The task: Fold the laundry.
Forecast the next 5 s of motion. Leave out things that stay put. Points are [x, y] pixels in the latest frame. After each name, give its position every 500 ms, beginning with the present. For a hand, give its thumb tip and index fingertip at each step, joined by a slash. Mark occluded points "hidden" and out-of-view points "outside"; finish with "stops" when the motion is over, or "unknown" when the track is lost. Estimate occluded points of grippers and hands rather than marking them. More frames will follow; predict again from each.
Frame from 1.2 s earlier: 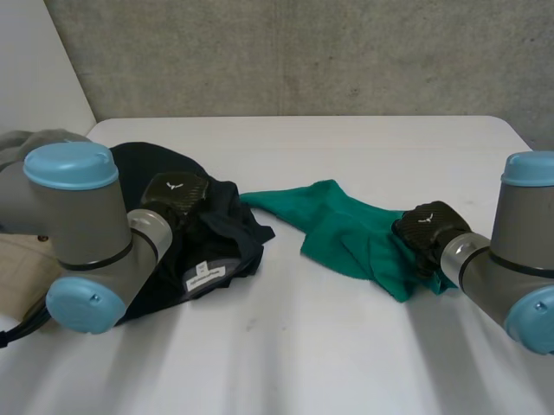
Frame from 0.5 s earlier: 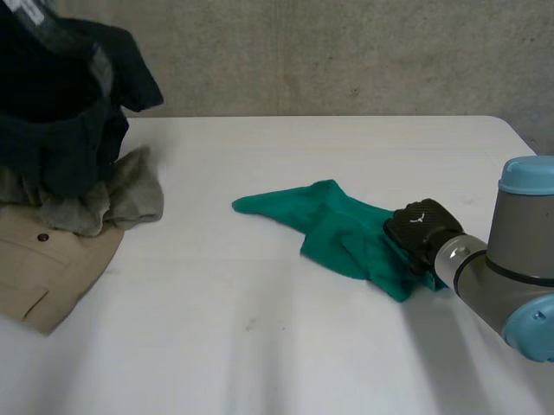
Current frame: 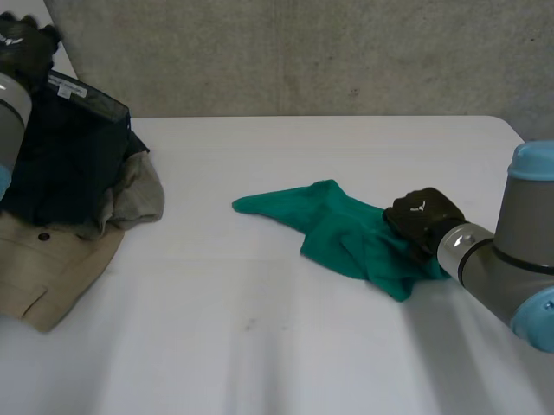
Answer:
green towel: [357, 235] [375, 185] [362, 181] [323, 252] [311, 254] [310, 163] [300, 155] [291, 220] [304, 231] [325, 242] [327, 236]
left black-gloved robot hand: [45, 89]/[57, 33] [249, 188]/[273, 123] [293, 232]/[306, 203] [248, 242]/[263, 215] [228, 251]/[251, 224] [186, 132]/[206, 115] [178, 152]/[189, 130] [207, 258]/[235, 218] [195, 251]/[228, 213] [160, 229]/[178, 203] [161, 243]/[179, 219]
right black-gloved robot hand: [414, 259]/[389, 230] [417, 133]/[399, 112] [424, 121]/[408, 101] [408, 241]/[388, 221] [409, 257]/[389, 234] [441, 148]/[428, 124] [434, 151]/[424, 130] [415, 237]/[401, 218] [449, 239]/[433, 222] [497, 236]/[479, 224] [505, 245]/[485, 234]

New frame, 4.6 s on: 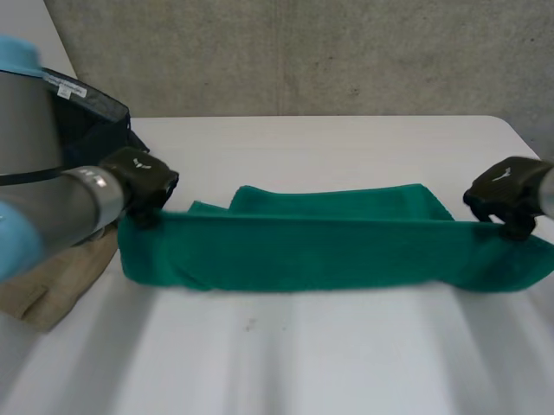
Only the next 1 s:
green towel: [329, 244] [326, 234] [323, 224]
left black-gloved robot hand: [153, 225]/[168, 201] [163, 247]/[182, 223] [173, 270]/[196, 245]
right black-gloved robot hand: [506, 235]/[488, 225] [504, 247]/[485, 237] [502, 260]/[481, 249]

